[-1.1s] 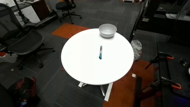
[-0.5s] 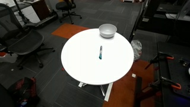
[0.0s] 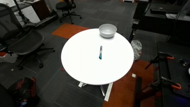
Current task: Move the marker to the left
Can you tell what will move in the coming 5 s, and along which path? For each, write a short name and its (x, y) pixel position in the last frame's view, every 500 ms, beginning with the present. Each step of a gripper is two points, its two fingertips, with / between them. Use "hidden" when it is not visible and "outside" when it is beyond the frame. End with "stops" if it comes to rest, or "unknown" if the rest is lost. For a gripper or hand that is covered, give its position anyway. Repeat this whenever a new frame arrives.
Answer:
gripper: (139, 21)/(134, 28) (131, 25)/(119, 30) (123, 32)/(109, 35) (117, 40)/(103, 42) (112, 45)/(100, 46) (109, 46)/(97, 47) (107, 48)/(96, 49) (107, 49)/(97, 50) (107, 50)/(97, 51) (105, 50)/(97, 51) (102, 51)/(99, 51)

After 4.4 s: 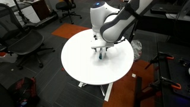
teal marker: (101, 53) (98, 51) (96, 50) (87, 47) (82, 51) (82, 58) (82, 63) (82, 65) (81, 67) stops
gripper: (106, 50)/(96, 51) (103, 51)/(99, 51) (98, 50)/(96, 50) (87, 44)/(85, 44) (79, 49)/(77, 50) (80, 56)/(77, 58) (81, 61)/(79, 62) (81, 64)/(79, 65) (81, 66)/(79, 67) (83, 64)/(77, 68) (84, 58)/(73, 64)

